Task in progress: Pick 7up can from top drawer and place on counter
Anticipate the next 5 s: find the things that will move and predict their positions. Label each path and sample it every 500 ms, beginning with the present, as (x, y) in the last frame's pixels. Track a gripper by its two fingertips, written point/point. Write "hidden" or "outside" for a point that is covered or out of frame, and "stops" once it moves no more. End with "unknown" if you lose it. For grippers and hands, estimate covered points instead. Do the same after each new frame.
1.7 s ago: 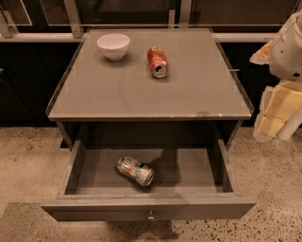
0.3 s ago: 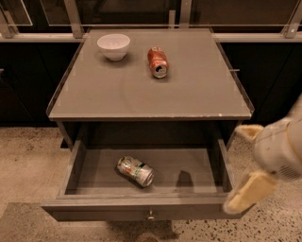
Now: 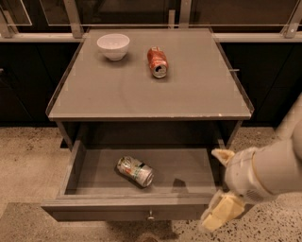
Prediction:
white gripper with yellow fingers: (203, 228)/(213, 152) (201, 228)/(212, 155) (185, 220)/(196, 153) (165, 211)/(176, 148) (155, 204)/(167, 142) (153, 206)/(169, 147) (143, 198)/(161, 143) (136, 192)/(154, 140) (138, 194)/(157, 143) (135, 191)/(156, 143) (130, 188)/(153, 142)

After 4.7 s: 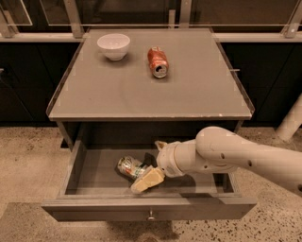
7up can: (135, 171) (135, 171) (135, 171) (135, 171) (134, 172) (133, 173) (133, 173) (133, 172) (142, 164) (158, 148) (173, 139)
white gripper with yellow fingers: (134, 190)/(156, 143) (128, 187)/(151, 142) (123, 184)/(146, 141) (120, 184)/(143, 143) (122, 188)/(143, 152) (124, 192)/(144, 161) (125, 192)/(144, 164) (126, 189)/(144, 164) (136, 180)/(153, 156) (154, 162)/(170, 141) (170, 153)/(184, 132)

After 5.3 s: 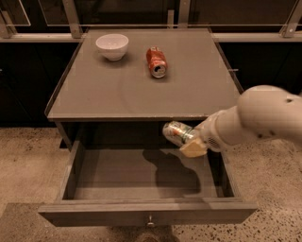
7up can: (183, 136) (190, 131) (194, 127) (202, 125) (208, 127) (213, 132) (218, 127) (225, 117) (235, 106) (217, 99) (199, 92)
white gripper with yellow fingers: (181, 149)/(193, 129) (189, 139)/(199, 120) (193, 132)/(202, 112) (200, 124)/(208, 107) (205, 125)/(214, 109) (210, 130)/(219, 115) (215, 125)/(225, 109) (222, 115)/(233, 97) (232, 103)/(244, 85) (217, 96)/(226, 80) (201, 90)/(208, 76)

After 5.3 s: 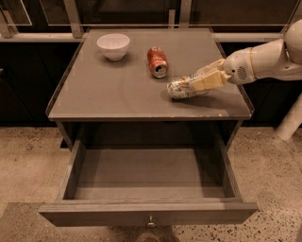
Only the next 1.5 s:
7up can: (188, 87) (189, 87) (192, 87) (195, 88)
white gripper with yellow fingers: (191, 86)/(196, 73) (191, 85)/(197, 72) (191, 88)/(203, 68) (190, 90)/(208, 64)

